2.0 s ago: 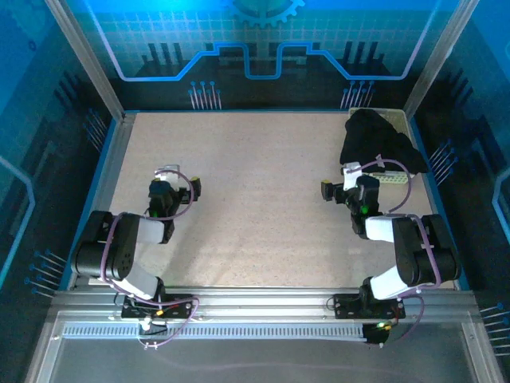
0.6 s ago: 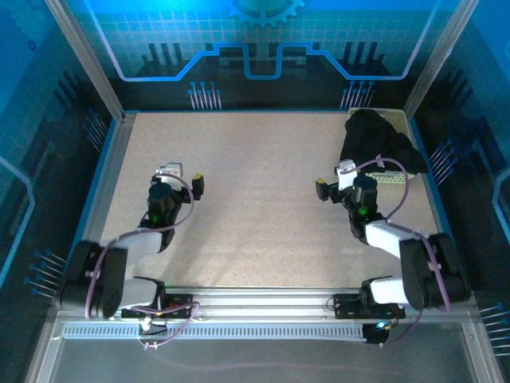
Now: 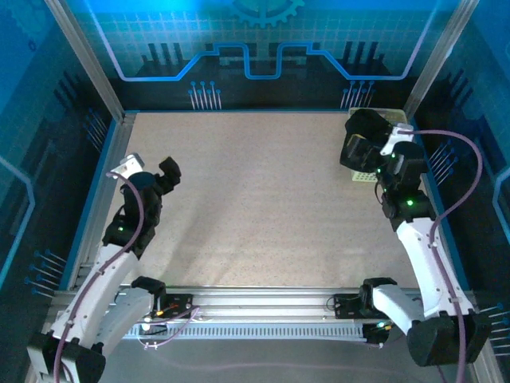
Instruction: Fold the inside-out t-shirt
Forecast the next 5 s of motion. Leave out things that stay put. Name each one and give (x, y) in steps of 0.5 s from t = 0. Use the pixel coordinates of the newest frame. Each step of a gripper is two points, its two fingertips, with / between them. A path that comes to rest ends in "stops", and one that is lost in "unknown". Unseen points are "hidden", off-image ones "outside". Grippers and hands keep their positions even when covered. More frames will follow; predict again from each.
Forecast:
black t-shirt: (379, 145) (379, 145) (379, 145) (379, 143) (384, 146) (387, 137) (352, 152) (292, 185) (257, 205) stops
robot's left gripper: (139, 176)/(166, 160) (163, 190)/(187, 177) (175, 190)/(199, 180) (178, 190)/(201, 181) (176, 189)/(200, 179) (180, 192)/(203, 182) (181, 189)/(204, 180) (181, 193)/(203, 184) (201, 207)/(224, 200) (204, 209)/(224, 204) (210, 210)/(215, 208)
robot's right gripper: (358, 137)/(388, 145) (359, 129)/(387, 140) (367, 142)/(391, 152) (370, 148)/(383, 155) (386, 151)/(388, 152) (400, 119)/(403, 120) (372, 88)/(375, 89) (277, 146)/(280, 145) (277, 191)/(301, 184) (284, 226)/(305, 225) (292, 223)/(293, 223)

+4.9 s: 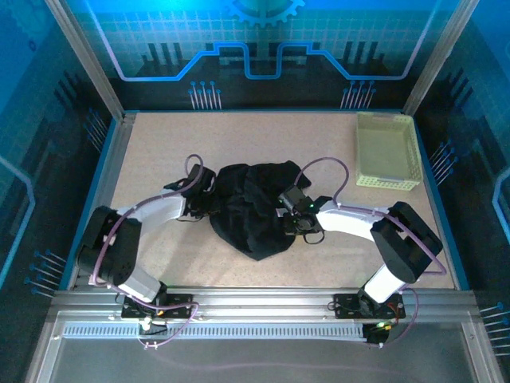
black t-shirt: (257, 205) (257, 205) (257, 205) (260, 205) (270, 207) (271, 206) (272, 205) (270, 164) (267, 190) (258, 205) (257, 206)
robot's left gripper: (211, 209)/(217, 207) (213, 223)/(216, 222) (218, 226)/(219, 226) (228, 233)/(228, 233) (250, 238)/(261, 240) (241, 178)/(260, 174) (254, 182)/(254, 182) (208, 107)/(209, 106) (202, 193)/(203, 193) (190, 206)/(190, 205) (190, 208)/(191, 208)
robot's right gripper: (293, 226)/(294, 226) (288, 218)/(302, 218) (286, 236)/(299, 237) (301, 218)/(302, 218) (327, 192)/(327, 192) (329, 215)/(330, 215) (330, 213)/(331, 213) (365, 121)/(366, 121) (301, 207)/(302, 206) (298, 206)/(318, 201) (293, 224)/(312, 222)

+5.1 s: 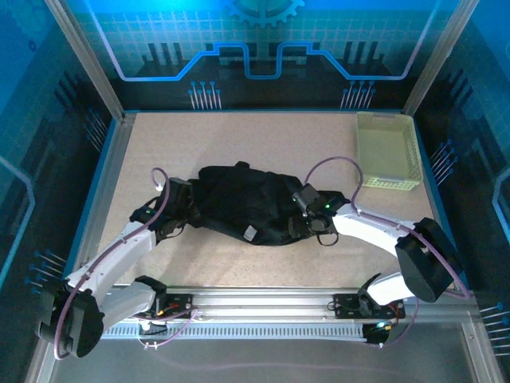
black t-shirt: (257, 206) (257, 206) (255, 199) (253, 162) (256, 175) (261, 199) (266, 224) (266, 224) (266, 224) (265, 223) (261, 186)
robot's left gripper: (190, 208)/(191, 208) (192, 209)/(192, 209) (189, 199)/(190, 199) (154, 110)/(155, 110) (188, 123)/(188, 123) (207, 225)/(209, 224) (192, 210)/(208, 203) (195, 218)/(207, 213) (201, 219)/(207, 217) (200, 210)/(200, 210) (161, 143)/(161, 143)
robot's right gripper: (296, 228)/(314, 226) (303, 234)/(315, 234) (318, 207)/(319, 207) (351, 125)/(352, 125) (347, 124)/(348, 124) (333, 226)/(334, 226) (330, 224)/(345, 228) (325, 222)/(343, 226) (328, 225)/(339, 228) (337, 217)/(337, 217) (369, 141)/(369, 141)

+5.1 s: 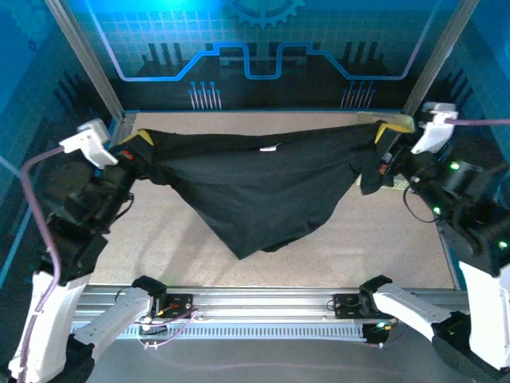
black t-shirt: (261, 177) (263, 187) (265, 196) (266, 199) (267, 198) (267, 198) (267, 198) (267, 198) (263, 198) (259, 201) (261, 202)
robot's left gripper: (145, 132)/(145, 132) (86, 129)/(86, 129) (165, 81)/(165, 80) (200, 125)/(201, 124) (181, 128)/(197, 121) (202, 202)/(218, 197) (205, 229)/(218, 225) (212, 245)/(222, 242) (206, 247)/(206, 247) (185, 257)/(190, 255) (179, 186)/(193, 178)
robot's right gripper: (383, 127)/(383, 127) (443, 117)/(443, 116) (360, 88)/(361, 87) (315, 114)/(328, 115) (318, 122)/(339, 124) (297, 200)/(317, 202) (302, 213)/(322, 217) (302, 217)/(322, 221) (305, 213)/(322, 217) (307, 211)/(326, 217) (301, 160)/(321, 163)

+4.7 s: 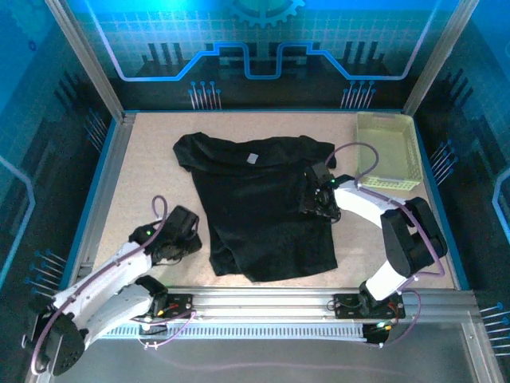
black t-shirt: (261, 202) (261, 202) (261, 202) (261, 202) (260, 183) (258, 152) (254, 158) (259, 196) (262, 210) stops
robot's left gripper: (184, 247)/(194, 242) (174, 156)/(188, 146) (176, 143)/(193, 132) (188, 140)/(191, 138) (167, 121)/(167, 121) (117, 101)/(118, 101) (64, 86)/(65, 85) (165, 101)/(166, 101) (182, 120)/(198, 108) (190, 127)/(206, 118) (206, 146)/(218, 139)
robot's right gripper: (307, 207)/(327, 211) (303, 142)/(323, 146) (296, 142)/(315, 145) (302, 149)/(307, 149) (329, 117)/(330, 117) (373, 96)/(374, 96) (427, 104)/(427, 104) (348, 111)/(348, 111) (328, 116)/(349, 122) (309, 137)/(328, 141) (299, 149)/(314, 154)

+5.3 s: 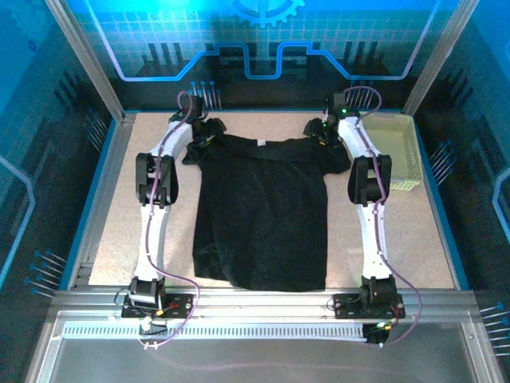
black t-shirt: (263, 206) (265, 203) (265, 203) (267, 201) (269, 199) (272, 196) stops
robot's left gripper: (210, 140)/(222, 132) (193, 147)/(211, 135) (209, 198)/(227, 189) (215, 199)/(233, 188) (232, 206)/(258, 209) (242, 252)/(262, 269) (242, 260)/(261, 280) (246, 256)/(264, 277) (251, 253)/(259, 261) (258, 251)/(258, 251) (261, 231)/(261, 231)
robot's right gripper: (306, 135)/(319, 142) (313, 134)/(330, 141) (302, 189)/(319, 195) (314, 163)/(331, 170) (318, 179)/(338, 185) (323, 217)/(345, 222) (324, 217)/(346, 223) (323, 217)/(345, 223) (323, 217)/(345, 223) (312, 220)/(334, 222) (277, 251)/(294, 240)

